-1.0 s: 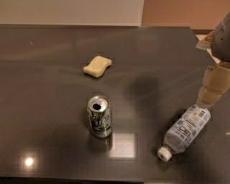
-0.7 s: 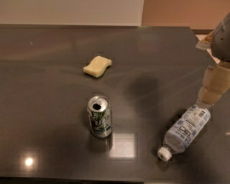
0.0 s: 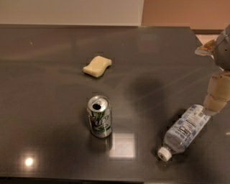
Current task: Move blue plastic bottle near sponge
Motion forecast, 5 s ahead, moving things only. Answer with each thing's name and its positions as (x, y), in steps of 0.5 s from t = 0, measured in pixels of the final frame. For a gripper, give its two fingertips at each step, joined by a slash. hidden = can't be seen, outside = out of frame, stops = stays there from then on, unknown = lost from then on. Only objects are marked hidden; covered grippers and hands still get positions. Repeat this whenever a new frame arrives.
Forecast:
blue plastic bottle: (185, 131) (185, 131) (185, 131) (185, 131) (185, 131) (183, 127) (181, 116) (173, 96) (166, 77) (148, 65) (144, 63)
robot gripper: (195, 52)/(208, 114) (186, 68)/(211, 128) (174, 80)/(211, 137) (169, 90)/(211, 142) (170, 100)/(209, 143) (178, 108)/(198, 132) (181, 101)/(197, 123) (176, 81)/(191, 101) (170, 64)/(183, 83) (152, 53)/(164, 70) (148, 51)/(158, 66)

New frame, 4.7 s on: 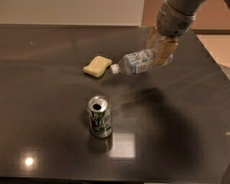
blue plastic bottle: (142, 61) (145, 63) (147, 65) (147, 70) (143, 73) (138, 70) (133, 68) (129, 66) (126, 66) (123, 66) (120, 66)
robot gripper: (147, 49)/(157, 65) (148, 51)/(158, 66) (149, 54)/(160, 67) (148, 59)/(159, 73) (145, 61)/(156, 76) (141, 59)/(152, 74) (137, 56)/(148, 72) (132, 54)/(143, 70) (129, 54)/(139, 70) (126, 55)/(136, 70) (122, 55)/(132, 69)

